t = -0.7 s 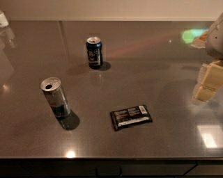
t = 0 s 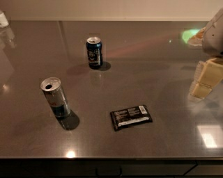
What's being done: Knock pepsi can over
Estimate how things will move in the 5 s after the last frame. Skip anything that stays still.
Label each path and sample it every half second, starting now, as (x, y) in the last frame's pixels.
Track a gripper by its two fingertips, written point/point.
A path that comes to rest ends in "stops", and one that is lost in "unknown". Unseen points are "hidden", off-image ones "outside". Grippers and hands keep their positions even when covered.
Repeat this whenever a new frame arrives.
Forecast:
robot gripper with tan fingers: (194, 99)/(189, 42) (178, 92)/(175, 39) (161, 83)/(161, 36) (145, 73)/(148, 32) (132, 65)/(138, 30) (122, 63)/(128, 31) (114, 64)/(121, 33) (108, 64)/(116, 34) (102, 64)/(112, 34) (97, 63)/(108, 35) (93, 62)/(104, 35)

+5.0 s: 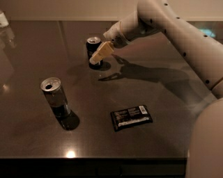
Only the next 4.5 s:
blue Pepsi can: (94, 53) (94, 53) (95, 53) (97, 52) (104, 49) (116, 54) (128, 60) (137, 64) (139, 68) (141, 71)
robot gripper with tan fingers: (93, 62)/(104, 35) (90, 61)/(99, 38) (89, 58)/(96, 42) (92, 55)/(97, 44) (100, 54)/(103, 42) (113, 60)/(115, 47) (126, 65)/(126, 52) (136, 71)/(135, 56) (138, 75)/(136, 60) (140, 79)/(137, 64)

